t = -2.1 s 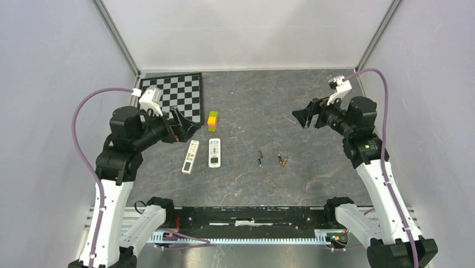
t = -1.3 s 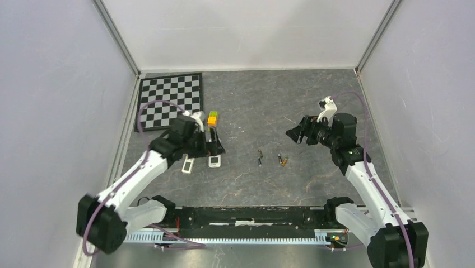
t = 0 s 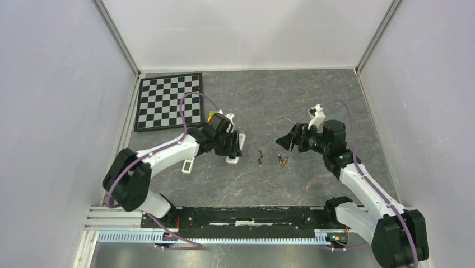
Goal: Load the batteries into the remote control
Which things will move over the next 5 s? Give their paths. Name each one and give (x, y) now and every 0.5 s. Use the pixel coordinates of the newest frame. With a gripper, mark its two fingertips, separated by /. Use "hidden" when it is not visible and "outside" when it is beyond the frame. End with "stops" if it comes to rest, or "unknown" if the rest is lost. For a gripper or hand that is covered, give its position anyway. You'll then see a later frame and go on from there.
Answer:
white remote control: (235, 148) (260, 139) (263, 138) (263, 142) (262, 146) (260, 147) (259, 148) (260, 155) (260, 176) (261, 181) (262, 182)
white battery cover: hidden hidden hidden (266, 143) (265, 143) (264, 144) (263, 145) (266, 153) (266, 175) (268, 181) (269, 181)
robot's left gripper: (232, 154)/(241, 155) (259, 145)/(264, 146) (262, 147)/(265, 147) (249, 140)/(262, 142) (246, 144)/(260, 152) (257, 153)/(259, 154) (254, 153)/(257, 154) (255, 160)/(258, 160) (254, 184)/(256, 183) stops
robot's right gripper: (276, 141)/(288, 140) (263, 136)/(268, 134) (262, 128)/(264, 129) (266, 128)/(269, 133) (265, 135)/(269, 142) (263, 137)/(267, 145) (262, 135)/(272, 144) (269, 146)/(275, 144) (271, 170)/(276, 169) (269, 179)/(275, 177) (268, 178)/(273, 177)

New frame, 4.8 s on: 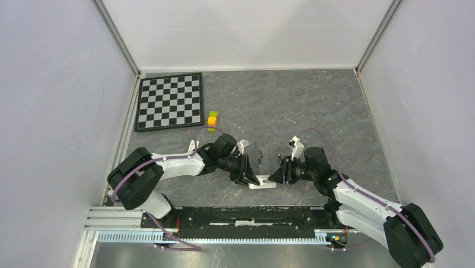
white remote control: (262, 182) (262, 182) (262, 182) (262, 182) (261, 183) (261, 183) (261, 183) (260, 181) (258, 178) (246, 165) (239, 164)
white battery cover: (269, 181) (269, 181) (269, 181) (268, 182) (268, 182) (267, 182) (268, 182) (267, 180) (266, 176) (272, 158) (273, 155)
small black and copper battery: (260, 162) (260, 162) (260, 162) (260, 162) (260, 162) (260, 162) (260, 162) (260, 162) (260, 162) hidden (241, 155)
robot's left gripper: (256, 185)/(258, 184) (256, 185)/(258, 184) (256, 185)/(258, 184) (256, 185)/(258, 184) (255, 185)/(258, 184) (255, 186)/(258, 185) (256, 186)/(258, 185) (256, 186)/(258, 185) (252, 181)/(255, 179) (243, 167)/(246, 166) (235, 166)/(239, 166)
robot's right gripper: (268, 178)/(273, 177) (269, 178)/(273, 177) (270, 182)/(274, 180) (270, 181)/(274, 180) (268, 180)/(272, 180) (267, 181)/(270, 181) (268, 181)/(272, 181) (269, 181)/(272, 180) (268, 169)/(272, 169) (268, 161)/(273, 160) (267, 160)/(274, 159)

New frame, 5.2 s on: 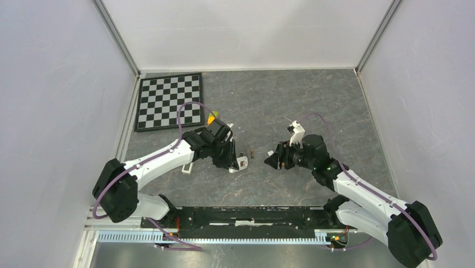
white remote control: (237, 164) (248, 159) (251, 161) (247, 162) (245, 145) (244, 131) (239, 131) (223, 131) (208, 132) (202, 138) (200, 139)
robot's left gripper: (234, 168)/(238, 168) (242, 160)/(245, 161) (239, 163)/(241, 166) (238, 154)/(242, 171) (244, 125)/(255, 134) (244, 119)/(253, 122) (248, 116)/(249, 116) (238, 117)/(241, 118) (202, 119)/(207, 118) (198, 126)/(203, 125) (198, 126)/(203, 126)
robot's right gripper: (265, 161)/(273, 158) (257, 166)/(262, 149) (254, 173)/(252, 161) (249, 170)/(248, 166) (245, 150)/(245, 146) (245, 140)/(245, 137) (245, 140)/(245, 138) (249, 137)/(255, 129) (248, 150)/(256, 147) (243, 152)/(249, 150) (244, 155)/(249, 153)

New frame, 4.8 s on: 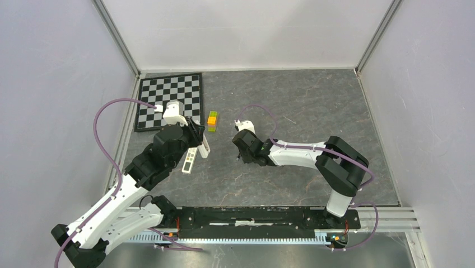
white remote control: (200, 139) (200, 139) (202, 140) (211, 145) (229, 145) (244, 143) (248, 142) stops
small black and copper battery: hidden hidden hidden hidden (256, 136) (252, 136) (252, 139) (252, 142) stops
robot's left gripper: (198, 126)/(203, 126) (198, 127)/(203, 126) (199, 127)/(204, 126) (205, 129)/(209, 129) (232, 134)/(236, 134) (244, 130)/(247, 129) (251, 131)/(253, 129) stops
robot's right gripper: (245, 155)/(250, 153) (244, 155)/(248, 154) (244, 153)/(247, 152) (253, 151)/(253, 151) (257, 138)/(258, 138) (252, 135)/(252, 135) (251, 137)/(251, 136) (253, 141)/(253, 140) stops

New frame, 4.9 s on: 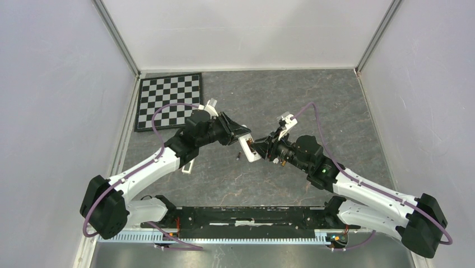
robot's right gripper: (251, 143)/(255, 140) (249, 146)/(258, 139) (250, 145)/(258, 147) (247, 144)/(250, 152) (247, 137)/(247, 147) (248, 135)/(246, 145) (247, 137)/(246, 145) (247, 139)/(247, 143) (250, 136)/(251, 142) (247, 142)/(249, 143) (248, 141)/(253, 143)

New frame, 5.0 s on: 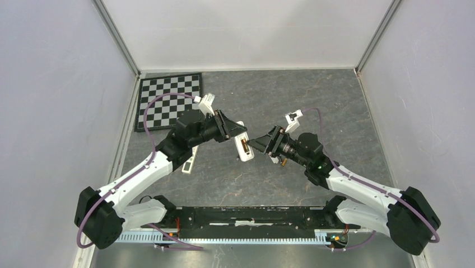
white remote control: (243, 141) (231, 146) (212, 143) (206, 144) (205, 143) (205, 143) (208, 144) (221, 146) (238, 142) (244, 142) (247, 142)
small black and copper battery: (244, 146) (232, 150) (215, 148) (209, 149) (208, 148) (208, 148) (211, 148) (224, 151) (239, 147) (245, 147) (248, 147)
small black and copper battery: (239, 155) (239, 155) (239, 155) hidden hidden hidden hidden (259, 145) (262, 140) (256, 143) (252, 146)
robot's left gripper: (244, 129)/(246, 129) (229, 133)/(233, 133) (209, 130)/(213, 130) (204, 130)/(208, 130) (203, 130)/(207, 130) (203, 130)/(208, 130) (207, 131)/(211, 131) (224, 134)/(227, 134) (241, 129)/(243, 130) (247, 126)/(249, 126) (249, 128)/(250, 128)
robot's right gripper: (248, 141)/(254, 143) (252, 142)/(262, 139) (244, 151)/(253, 149) (238, 154)/(247, 152) (240, 156)/(245, 154) (240, 155)/(244, 154) (249, 157)/(249, 157) (260, 147)/(260, 147) (262, 141)/(262, 141) (255, 144)/(255, 144) (253, 147)/(253, 147)

